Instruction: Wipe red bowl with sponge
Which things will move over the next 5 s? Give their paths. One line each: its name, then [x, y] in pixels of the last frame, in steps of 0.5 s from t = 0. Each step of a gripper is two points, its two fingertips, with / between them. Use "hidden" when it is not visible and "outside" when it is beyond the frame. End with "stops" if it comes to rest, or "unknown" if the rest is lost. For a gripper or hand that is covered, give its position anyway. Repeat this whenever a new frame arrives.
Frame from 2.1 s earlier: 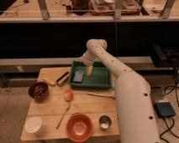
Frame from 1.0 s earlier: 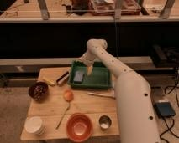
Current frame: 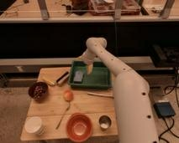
blue sponge: [79, 77] [79, 77] [79, 77] [79, 77] [79, 77] [79, 77] [79, 77] [79, 77] [81, 77] [81, 75] [80, 72]
robot's right gripper: [87, 73]/[77, 62] [87, 71]/[72, 66] [91, 74]/[75, 70] [91, 78]/[76, 73] [92, 76]/[77, 72] [90, 77]/[76, 73] [89, 77]/[74, 74] [89, 78]/[74, 76] [86, 78]/[79, 76] [83, 76]/[80, 75] [82, 70]/[78, 69]

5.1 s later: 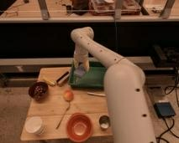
blue sponge: [80, 71] [80, 76] [80, 79] [82, 89] [84, 99] [84, 104] [82, 110] [80, 119] [79, 121] [78, 124] [79, 124]
robot's right gripper: [82, 71]/[77, 69] [82, 77]/[77, 75] [81, 78]/[77, 76] [82, 80]/[77, 79] [86, 96]/[81, 93] [88, 99]/[83, 96] [86, 109]/[82, 105] [87, 117]/[84, 111] [86, 120]/[84, 114] [84, 121]/[81, 116] [83, 121]/[80, 116]

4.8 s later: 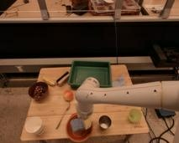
blue sponge: [77, 125] [80, 123] [79, 123] [74, 125] [70, 126] [69, 130] [68, 136] [73, 138] [77, 136] [75, 132] [68, 132]
red bowl: [79, 127] [79, 127] [79, 128] [76, 131] [76, 134] stops
robot's right gripper: [82, 122]/[79, 117] [85, 120]/[82, 115] [83, 120]/[80, 116] [77, 123]/[74, 118] [74, 122]/[71, 118] [73, 125]/[70, 120] [73, 132]/[69, 127] [77, 134]/[73, 129] [82, 132]/[78, 127] [80, 128]/[77, 123] [72, 127]/[68, 122]

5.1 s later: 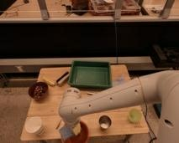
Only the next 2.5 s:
blue sponge: [67, 132] [67, 137] [71, 139] [76, 136] [74, 133] [68, 136]
robot's right gripper: [71, 128]/[67, 124] [71, 132]/[67, 128] [76, 136]/[72, 131] [81, 132]/[77, 127] [79, 128]/[75, 123] [71, 132]/[67, 127]

